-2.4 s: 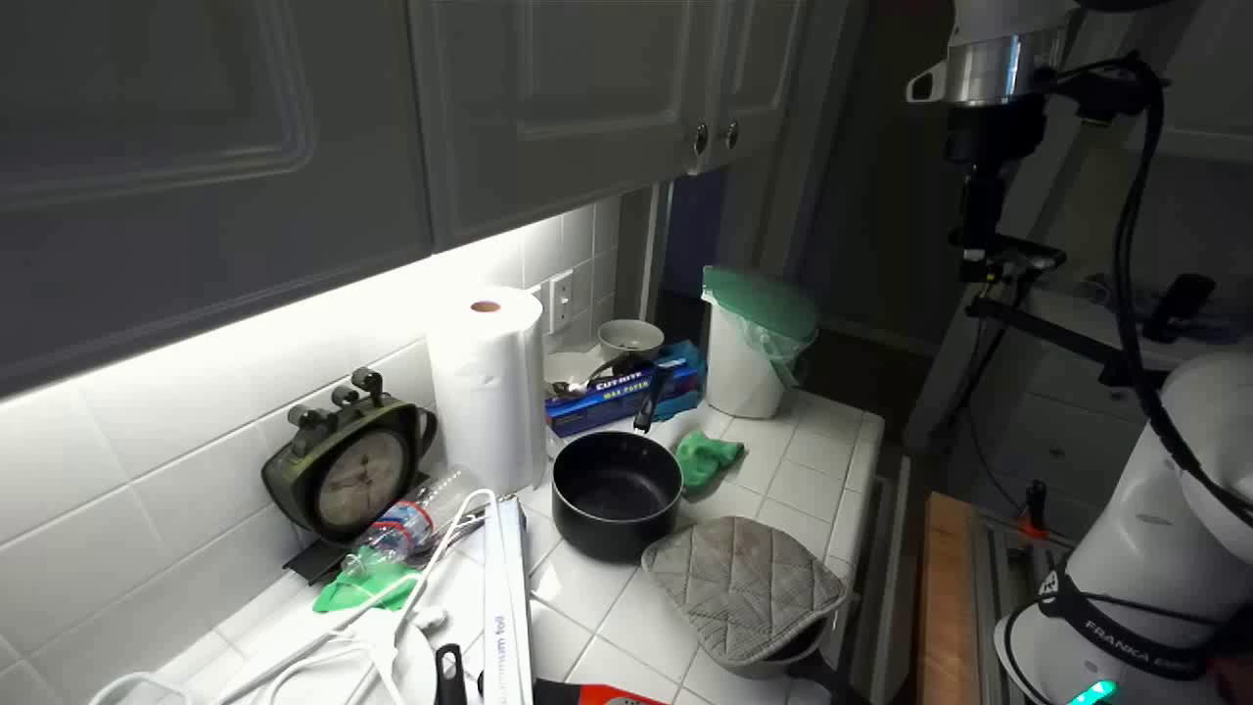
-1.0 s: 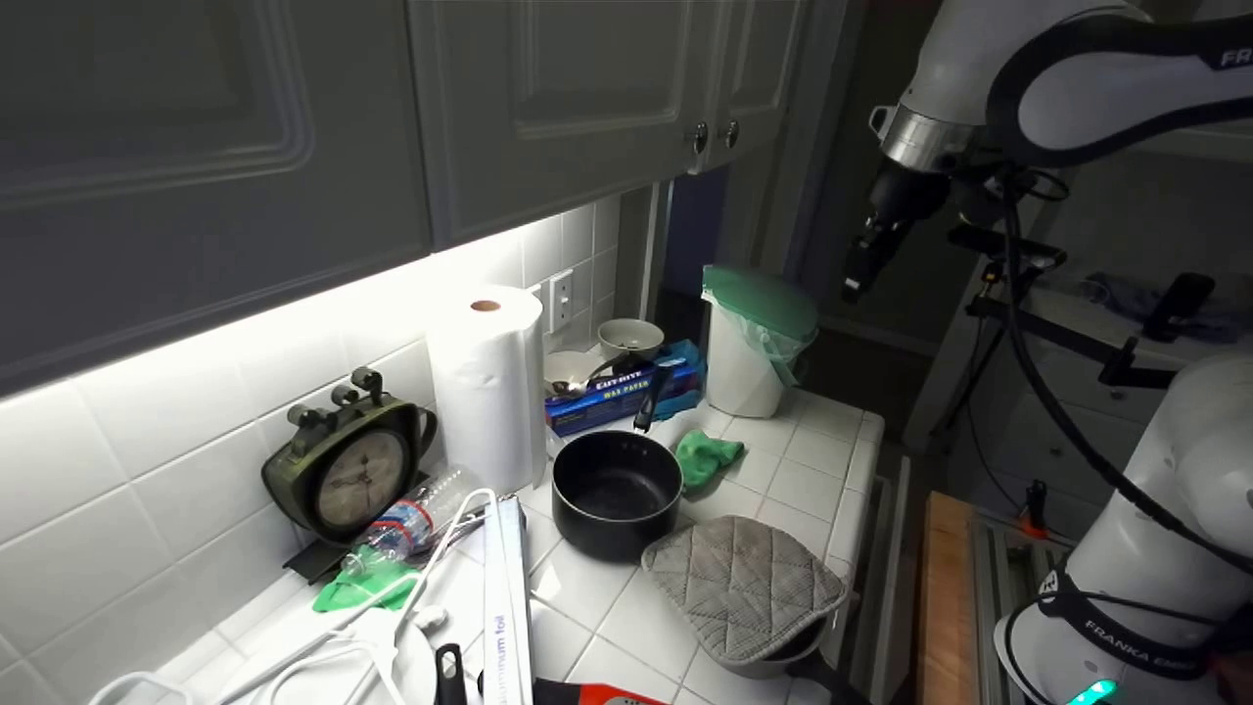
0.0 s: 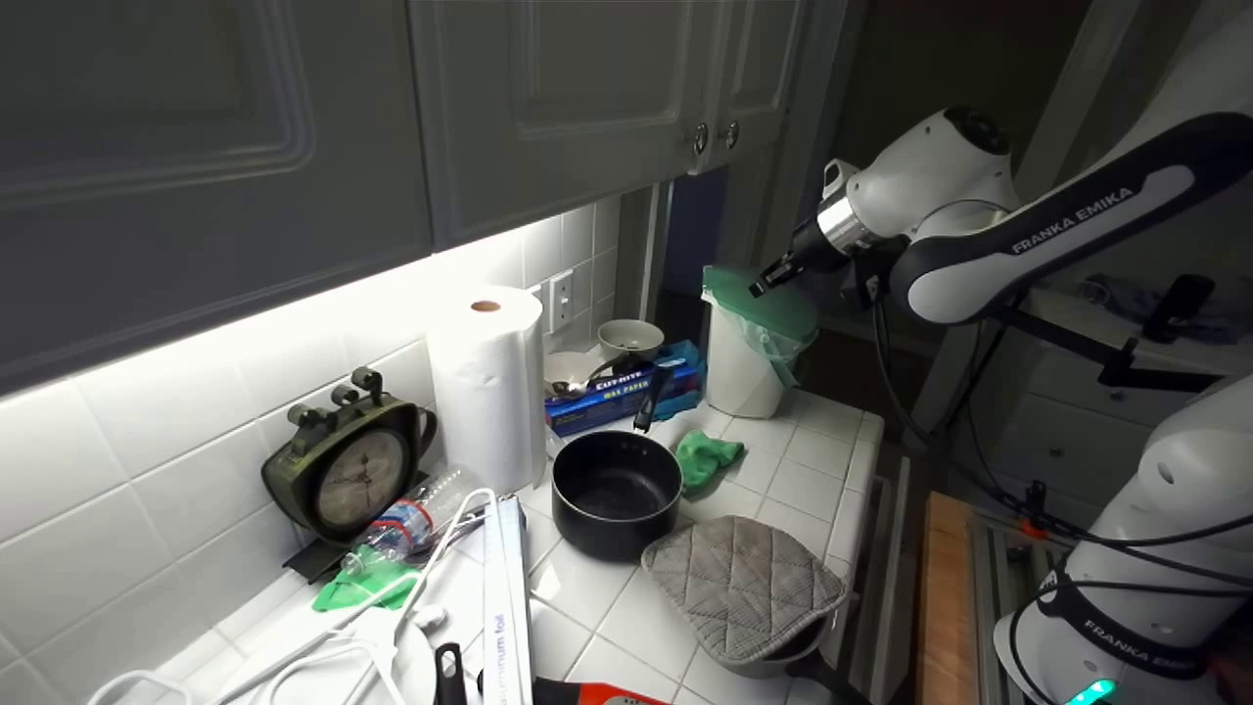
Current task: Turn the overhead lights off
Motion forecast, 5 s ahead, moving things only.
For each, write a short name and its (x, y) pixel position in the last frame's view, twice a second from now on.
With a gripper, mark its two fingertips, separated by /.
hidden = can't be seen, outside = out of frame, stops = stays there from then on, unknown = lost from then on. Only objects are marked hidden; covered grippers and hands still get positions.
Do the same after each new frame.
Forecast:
gripper: (753, 290)/(753, 291) (729, 283)/(729, 283) (728, 285)/(727, 286) (716, 281)/(716, 282) (699, 271)/(699, 271) (690, 261)/(690, 261) (667, 265)/(667, 266) (652, 277)/(652, 278) (643, 282)/(642, 282) (618, 275)/(618, 275) (609, 267)/(608, 268)

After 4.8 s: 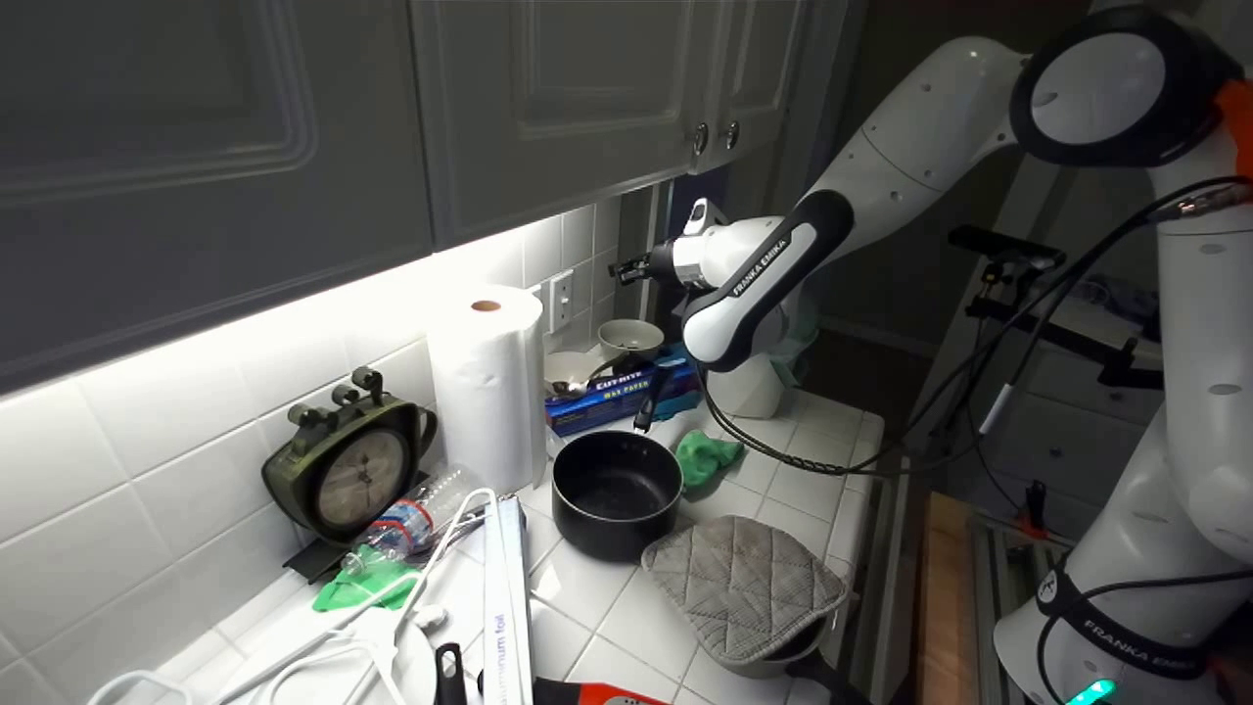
gripper: (610, 269)/(610, 269) (605, 269)/(604, 270) (595, 274)/(594, 274) (585, 276)/(585, 276) (574, 277)/(574, 277) (568, 276)/(568, 276) (574, 282)/(573, 283) stops

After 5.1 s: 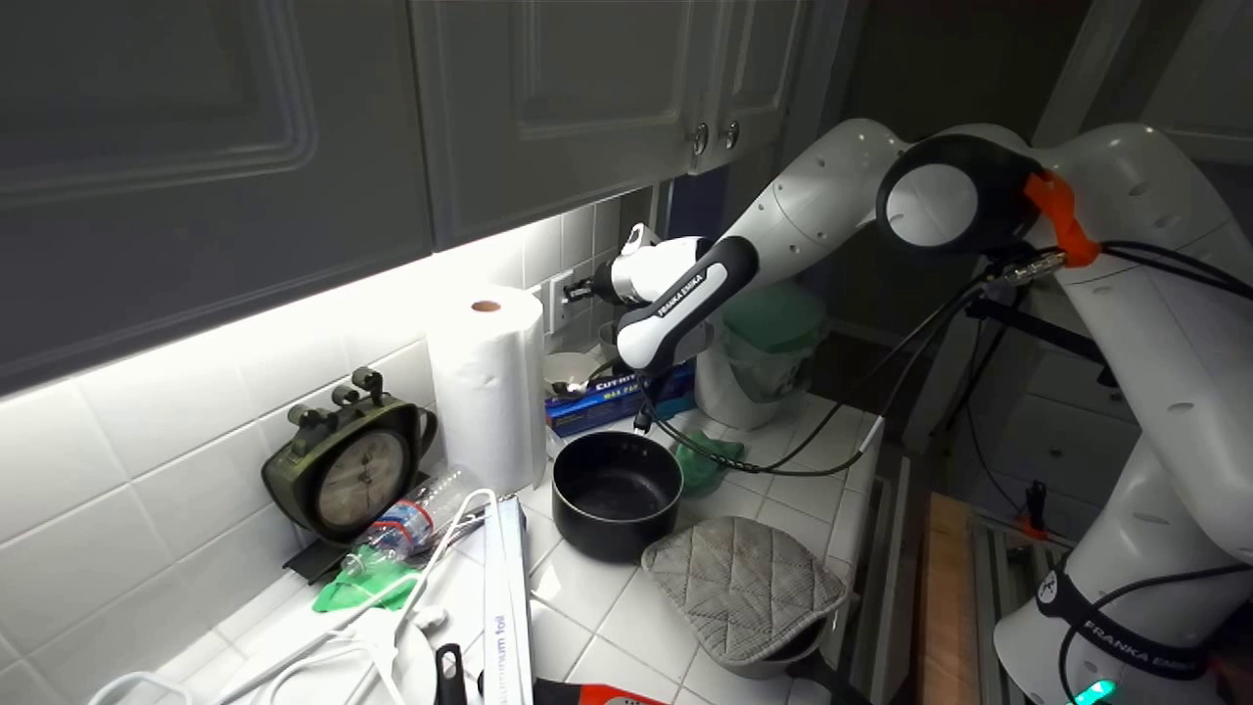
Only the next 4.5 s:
gripper: (568, 290)/(567, 290) (568, 290)/(567, 290) (570, 308)/(570, 308) (565, 296)/(564, 296) (562, 283)/(562, 283) (593, 270)/(593, 270) (623, 269)/(623, 269) (658, 280)/(638, 288) (703, 283)/(659, 302) (721, 310)/(681, 324)

